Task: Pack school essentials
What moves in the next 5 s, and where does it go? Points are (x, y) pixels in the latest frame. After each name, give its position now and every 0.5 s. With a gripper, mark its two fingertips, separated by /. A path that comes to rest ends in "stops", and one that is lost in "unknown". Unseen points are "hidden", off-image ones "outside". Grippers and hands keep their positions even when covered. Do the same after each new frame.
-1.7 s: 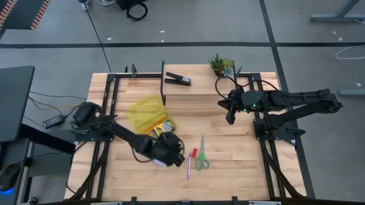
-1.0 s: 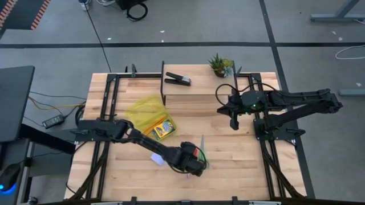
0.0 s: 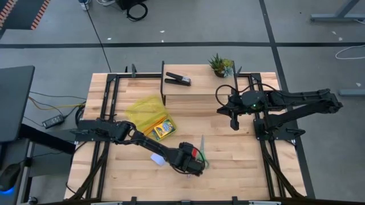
pink pen: (189, 166) hidden hidden hidden hidden hidden hidden (152, 121) stops
robot's left gripper: (186, 159)/(190, 161) (187, 160)/(187, 160) (186, 155)/(186, 155) (178, 145)/(179, 145) (170, 123)/(170, 124) (163, 121)/(164, 122) (156, 118)/(157, 119) (159, 115)/(162, 120) (184, 127)/(188, 130) (190, 145)/(192, 147) (197, 151)/(202, 153)

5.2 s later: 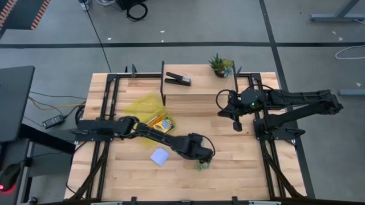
robot's left gripper: (195, 150)/(201, 152) (193, 150)/(198, 152) (191, 150)/(198, 152) (192, 155)/(194, 156) (187, 152)/(188, 152) (172, 139)/(172, 139) (153, 127)/(153, 127) (156, 127)/(158, 129) (180, 140)/(183, 141) (193, 158)/(195, 159) (193, 161)/(199, 162)

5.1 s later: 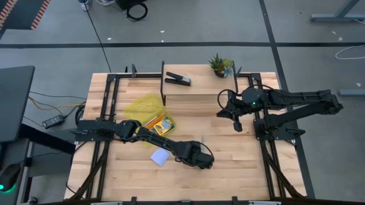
green-handled scissors: (202, 155) (203, 156) (202, 157) (195, 155) (184, 151) (164, 141) (149, 127) (151, 126) stops
robot's left gripper: (193, 161)/(201, 162) (193, 164)/(196, 164) (191, 164)/(191, 164) (189, 161)/(190, 161) (175, 151)/(175, 151) (153, 139)/(153, 140) (140, 129)/(141, 130) (142, 126)/(144, 128) (156, 135)/(159, 139) (156, 150)/(157, 163) (159, 148)/(153, 162)

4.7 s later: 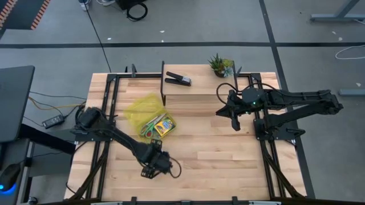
robot's left gripper: (157, 152)/(153, 167) (159, 148)/(154, 162) (157, 154)/(154, 161) (154, 161)/(154, 161) (157, 162)/(157, 162) (156, 155)/(156, 155) (158, 156)/(158, 160) (162, 146)/(163, 155) (163, 149)/(162, 158) (166, 146)/(161, 160) (167, 144)/(163, 158)

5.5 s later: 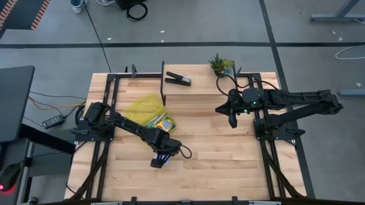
lavender sticky note pad: (162, 158) (162, 158) (162, 158) (161, 158) (162, 158) (162, 158) (163, 157) (163, 157) (161, 157) (163, 148) (159, 142)
robot's left gripper: (165, 149)/(162, 163) (165, 149)/(162, 163) (168, 149)/(163, 163) (168, 148)/(163, 162) (166, 151)/(162, 163) (167, 151)/(164, 161) (167, 149)/(165, 155) (166, 150)/(166, 151) (165, 150)/(165, 150) (167, 145)/(167, 145) (161, 126)/(161, 126)

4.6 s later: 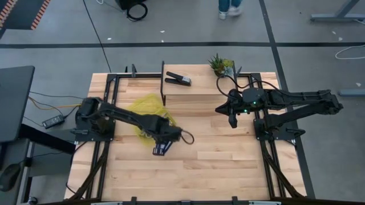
lavender sticky note pad: (163, 146) (158, 141) (153, 137) (149, 134) stops
robot's left gripper: (165, 141)/(165, 141) (159, 122)/(159, 122) (151, 121)/(151, 121) (147, 127)/(148, 128) (150, 116)/(154, 119) (144, 98)/(146, 99) (149, 98)/(149, 99) (141, 103)/(141, 103) (141, 104)/(142, 105) stops
robot's right gripper: (215, 111)/(216, 110) (215, 111)/(215, 110) (215, 111)/(215, 109) (215, 110)/(215, 109) (219, 108)/(219, 107) (233, 109)/(233, 109) (237, 111)/(237, 111) (240, 104)/(240, 104) (235, 104)/(235, 104) stops

